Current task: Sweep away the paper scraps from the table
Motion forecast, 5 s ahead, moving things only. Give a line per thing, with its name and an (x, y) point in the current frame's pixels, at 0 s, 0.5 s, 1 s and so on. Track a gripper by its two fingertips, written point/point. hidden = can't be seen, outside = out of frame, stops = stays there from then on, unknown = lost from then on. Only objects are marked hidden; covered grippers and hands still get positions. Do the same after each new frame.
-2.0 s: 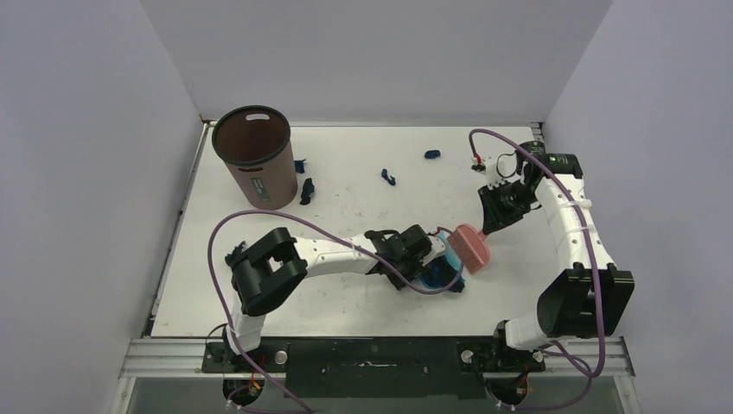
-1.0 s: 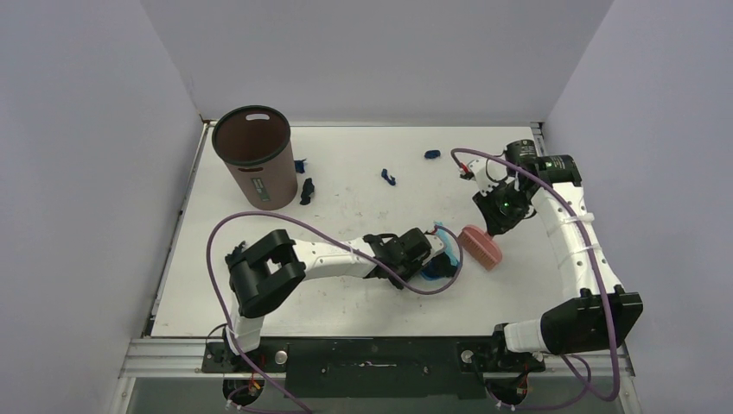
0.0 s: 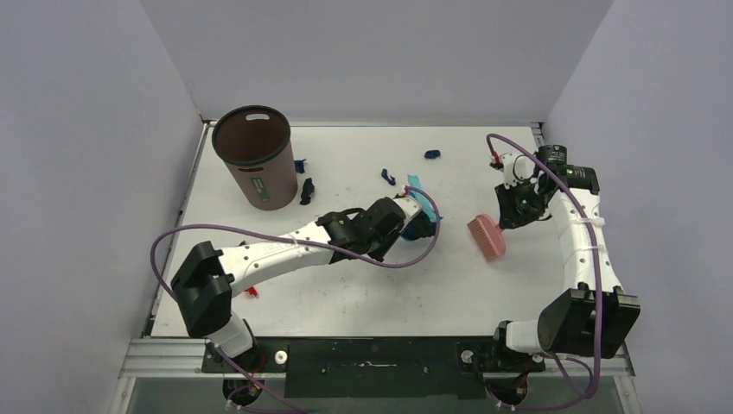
pink hand brush: (488, 236) (468, 235) (458, 236) (451, 239) (449, 239) (448, 239) (450, 237) (461, 228) (472, 214) (462, 168) (445, 150)
blue dustpan: (417, 212) (361, 170) (296, 135) (236, 120) (229, 117) (233, 116) (247, 124) (304, 160) (360, 200) (376, 256) (365, 266)
black paper scrap: (423, 226) (370, 182) (312, 148) hidden hidden hidden hidden hidden hidden hidden hidden
robot's left gripper: (379, 242)/(384, 247) (331, 211)/(337, 215) (274, 184)/(282, 185) (235, 165)/(243, 166) (212, 160)/(220, 162) (209, 146)/(214, 151) (218, 144)/(223, 149) (248, 154)/(255, 158) (327, 231)/(333, 235) (341, 279)/(347, 283) (337, 290)/(346, 296)
robot's right gripper: (502, 226)/(506, 224) (485, 225)/(489, 224) (477, 228)/(481, 226) (473, 230)/(476, 228) (471, 233)/(473, 231) (471, 232)/(474, 230) (473, 232)/(476, 230) (481, 228)/(485, 226) (489, 210)/(492, 209) (469, 166)/(473, 163) (452, 144)/(455, 140)

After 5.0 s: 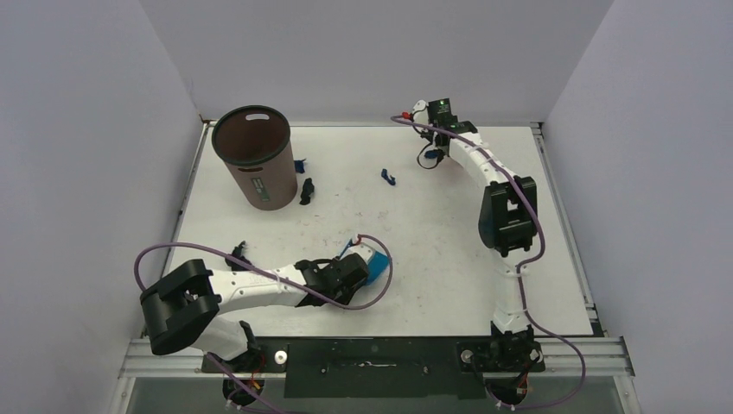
pink hand brush: (444, 150) (431, 154) (399, 174) (367, 171) (346, 131) (321, 135) (302, 153) (343, 175) (365, 179) (374, 189) (386, 201)
blue dustpan: (365, 266) (361, 265) (356, 268) (341, 269) (328, 266) (322, 262) (322, 266) (324, 268) (321, 272) (326, 267) (331, 262)
narrow black paper scrap: (307, 191) (307, 191) (307, 191) (307, 191) (307, 191) (307, 191) (308, 192) (321, 202) (340, 209) (363, 219) (388, 229)
thin blue paper scrap: (388, 176) (388, 176) (377, 193) (360, 220) (360, 220) (360, 220) (360, 220) (360, 220) (362, 221) (383, 229) (407, 239)
blue paper scrap: (432, 153) (424, 156) (394, 182) (368, 217) (368, 217) (368, 217) (368, 217) (368, 217) (370, 218) (384, 225) (401, 233)
blue paper scrap: (300, 166) (300, 166) (300, 166) (300, 166) (300, 166) (300, 166) (300, 166) hidden (338, 181) (368, 198) (398, 215)
robot's left gripper: (337, 289)/(347, 296) (341, 290)/(351, 296) (333, 297)/(336, 298) (316, 299)/(319, 300) (307, 299)/(311, 300) (305, 296)/(309, 297) (310, 302)/(314, 303) (303, 303)/(307, 304) (299, 308)/(303, 309) (302, 312)/(306, 313) (314, 298)/(318, 300)
robot's right gripper: (452, 143)/(455, 140) (439, 143)/(441, 140) (392, 173)/(393, 169) (385, 169)/(387, 165) (357, 138)/(360, 138) (339, 136)/(340, 138) (322, 157)/(324, 159) (364, 174)/(367, 175) (378, 169)/(381, 169) (356, 178)/(358, 180) (407, 195)/(410, 196)

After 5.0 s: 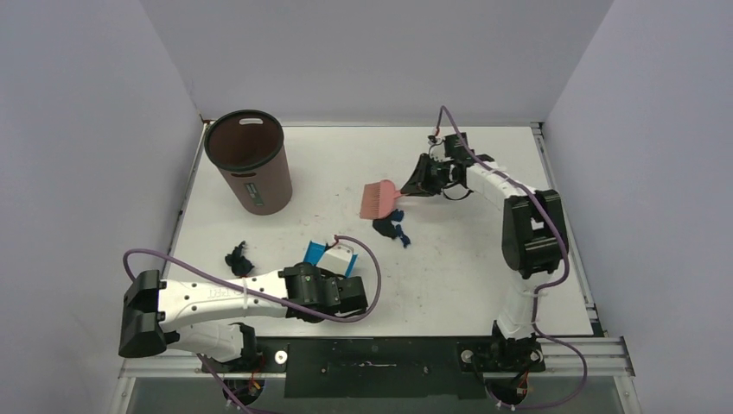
pink hand brush: (383, 199) (400, 214) (412, 225) (422, 234) (411, 195) (405, 185) (399, 204) (393, 227) (416, 208) (468, 214) (455, 217)
blue dustpan: (330, 262) (357, 265) (384, 268) (409, 271) (390, 263) (380, 263) (381, 264) (386, 261) (392, 253) (382, 239) (371, 221)
thin blue paper scrap: (403, 237) (411, 233) (408, 222) (405, 213) (405, 213) (405, 214) (404, 218) hidden hidden (388, 217) (376, 200)
blue paper scrap: (396, 215) (403, 210) (404, 204) (404, 199) (404, 199) (403, 201) (399, 206) hidden hidden hidden hidden
robot's left gripper: (313, 299)/(316, 300) (342, 303)/(345, 305) (366, 298)/(369, 300) (377, 289)/(379, 292) (363, 284)/(366, 286) (351, 286)/(353, 289) (357, 285)/(359, 287) (362, 281)/(365, 283) (369, 279)/(371, 281) (363, 270)/(366, 272) (351, 257)/(355, 259)
robot's right gripper: (402, 192)/(405, 193) (455, 170)/(459, 169) (456, 206)/(459, 203) (444, 218)/(447, 217) (431, 159)/(433, 155) (407, 179)/(408, 174) (397, 206)/(399, 203) (403, 218)/(405, 215) (429, 196)/(431, 193) (494, 203)/(498, 203) (470, 219)/(473, 218)

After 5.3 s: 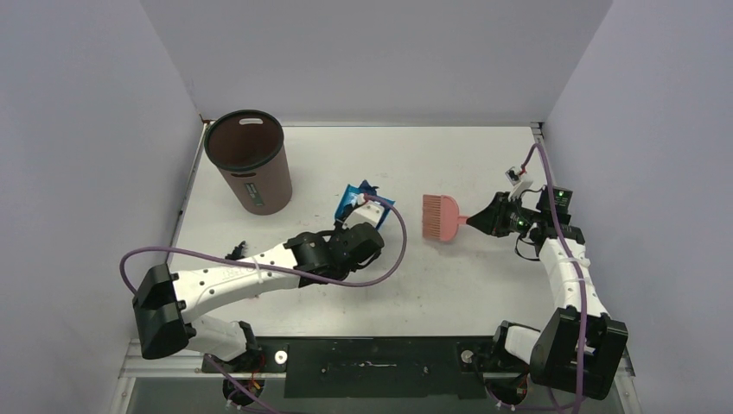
pink hand brush: (443, 218) (442, 220) (441, 221) (441, 223) (441, 225) (419, 225) (339, 235) (255, 252) (269, 250) (310, 235) (293, 253)
blue dustpan: (363, 209) (319, 172) (277, 134) (260, 119) (253, 110) (252, 115) (247, 139) (223, 152) (210, 149) stops
large black paper scrap: (238, 260) (238, 260) (238, 260) (238, 260) (238, 260) (238, 260) (238, 260) (238, 260) (273, 263) (337, 247) hidden
thin blue paper scrap: (366, 186) hidden hidden hidden hidden (250, 233) stops
robot's left gripper: (343, 246)/(347, 248) (310, 212)/(314, 213) (277, 173)/(281, 172) (276, 142)/(278, 140) (269, 138)/(268, 135) (279, 143)/(280, 141) (261, 194)/(264, 193) (239, 194)/(243, 193) (231, 196)/(235, 195) stops
robot's right gripper: (468, 220)/(471, 220) (467, 221)/(470, 221) (467, 222)/(470, 221) (467, 224)/(469, 223) (467, 226)/(469, 225) (465, 226)/(467, 225) (366, 221)/(368, 219) (272, 240)/(274, 240) (270, 254)/(273, 255) (381, 193)/(384, 195) (308, 229)/(311, 230)

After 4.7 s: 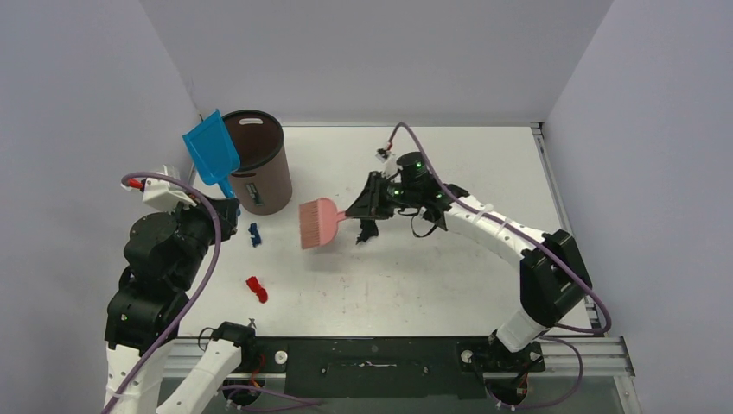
pink hand brush: (322, 222) (266, 281) (328, 249) (280, 249) (258, 253) (342, 219) (385, 174) (415, 177) (410, 198) (392, 211) (377, 223)
blue dustpan: (212, 151) (214, 153) (214, 153) (215, 153) (209, 157) (224, 162) (295, 209) (329, 257) (342, 261) (354, 260) (364, 258)
large black paper scrap: (368, 231) hidden hidden (363, 231) (360, 231) (364, 229) (386, 223) (387, 223) (387, 224) (386, 226) hidden
red paper scrap: (257, 289) hidden hidden (344, 236) (344, 237) (345, 237) (368, 232) (369, 232) (370, 233) (371, 234) hidden
thin blue paper scrap: (254, 234) (254, 234) (254, 234) (254, 234) (254, 234) (335, 200) (367, 195) stops
robot's left gripper: (234, 199)/(237, 197) (235, 201)/(238, 200) (235, 202)/(238, 200) (235, 201)/(239, 199) (230, 204)/(234, 203) (237, 210)/(241, 209) (284, 248)/(287, 249) (304, 281)/(307, 283) (317, 275)/(320, 277) (329, 273)/(332, 276) (337, 276)/(339, 279)
robot's right gripper: (347, 213)/(350, 214) (287, 262)/(290, 262) (345, 237)/(348, 237) (301, 235)/(305, 234) (278, 240)/(281, 240) (364, 213)/(367, 214) (406, 169)/(410, 169) (424, 167)/(428, 165) (413, 192)/(417, 190) (391, 208)/(394, 206) (387, 214)/(390, 212)

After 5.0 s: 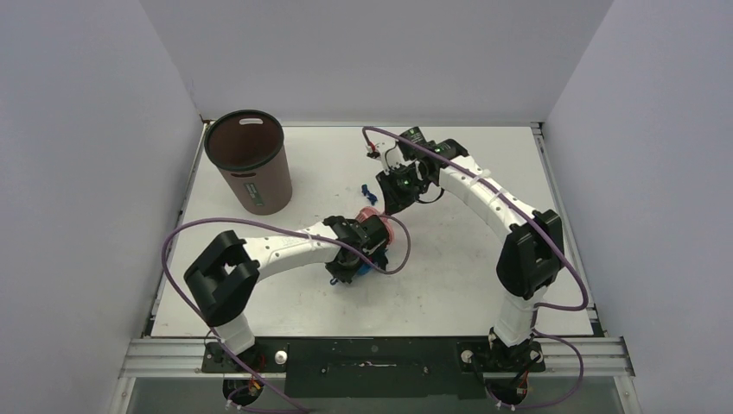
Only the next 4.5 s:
pink hand brush: (377, 223) (380, 195) hidden (368, 198) (351, 209) (351, 217) (368, 215) (380, 204) (407, 190) (423, 212)
blue dustpan: (364, 258) (371, 254) (355, 252) (349, 250) (352, 247) (354, 244) (358, 236) (360, 233) (363, 229) (368, 214)
robot's left gripper: (337, 277)/(340, 279) (344, 275)/(346, 278) (327, 275)/(330, 277) (322, 273)/(325, 274) (326, 271)/(329, 273) (331, 269)/(334, 271) (339, 263)/(342, 265) (343, 260)/(346, 262) (344, 259)/(347, 261) (349, 250)/(352, 252)
robot's right gripper: (387, 214)/(390, 211) (391, 188)/(394, 186) (390, 149)/(393, 145) (366, 188)/(367, 184) (359, 209)/(361, 205) (361, 213)/(364, 209) (376, 208)/(379, 205) (389, 199)/(392, 196) (428, 179)/(432, 177) (474, 194)/(477, 194)

